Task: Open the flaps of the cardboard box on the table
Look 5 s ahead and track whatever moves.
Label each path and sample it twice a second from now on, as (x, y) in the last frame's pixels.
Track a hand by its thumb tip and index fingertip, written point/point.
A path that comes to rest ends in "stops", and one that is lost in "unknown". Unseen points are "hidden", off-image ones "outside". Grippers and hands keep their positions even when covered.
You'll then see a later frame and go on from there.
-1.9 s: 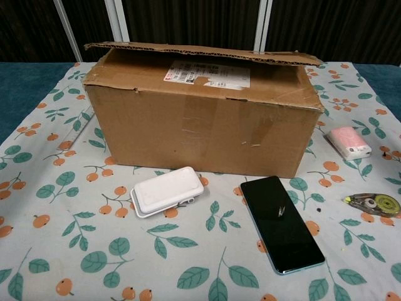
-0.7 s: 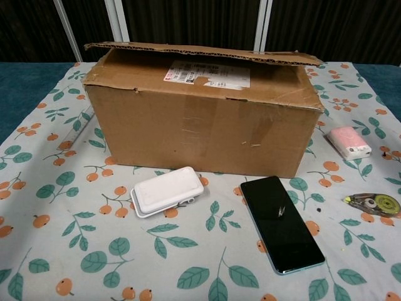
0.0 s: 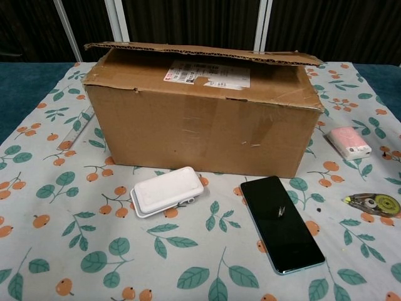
brown cardboard box: (204, 108) (204, 108) (205, 105) (206, 93) (206, 89) (204, 108) (204, 108) (204, 108) (204, 108) (204, 108) (204, 103)
left robot hand: (20, 55)/(13, 41) (85, 54)/(77, 41) (120, 44)/(110, 34) outside outside outside outside (149, 26)/(157, 28) (150, 41)/(159, 41) (151, 48)/(159, 49) (152, 36)/(159, 38)

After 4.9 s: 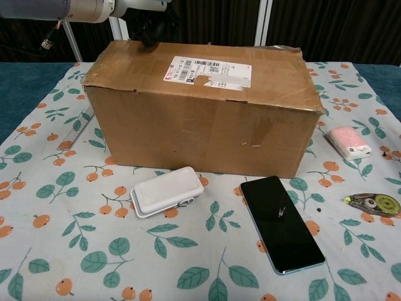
brown cardboard box: (204, 107) (205, 92) (206, 85) (207, 83) (201, 107) (196, 129) (200, 124) stops
left robot hand: (151, 44)/(159, 46) (155, 13)/(162, 16) outside outside outside (177, 9)/(202, 6) outside (19, 29)/(9, 14) outside outside outside

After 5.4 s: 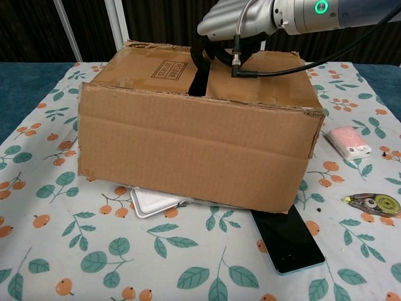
brown cardboard box: (200, 124) (200, 124) (200, 124) (201, 124) (202, 121) (206, 117) (213, 112) (219, 111) (221, 115) (222, 114) (225, 113)
right robot hand: (210, 49)/(206, 69) (201, 57)/(201, 81) (204, 56)/(202, 76) (216, 41)/(211, 57) (229, 20)/(225, 34) (244, 6)/(239, 18) (253, 1)/(247, 9) outside outside outside outside

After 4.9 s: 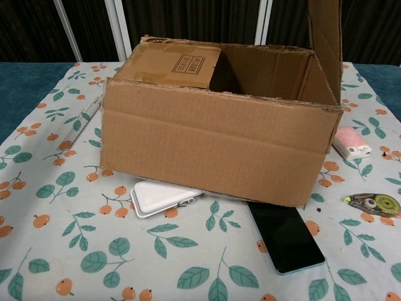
brown cardboard box: (224, 114) (229, 111) (234, 111) (224, 119) (222, 119) stops
left robot hand: outside outside outside outside outside (64, 7)/(79, 4) (181, 5)/(207, 19) (225, 58)/(247, 76) (224, 58)/(234, 84) (202, 50)/(225, 66) (187, 13)/(216, 28)

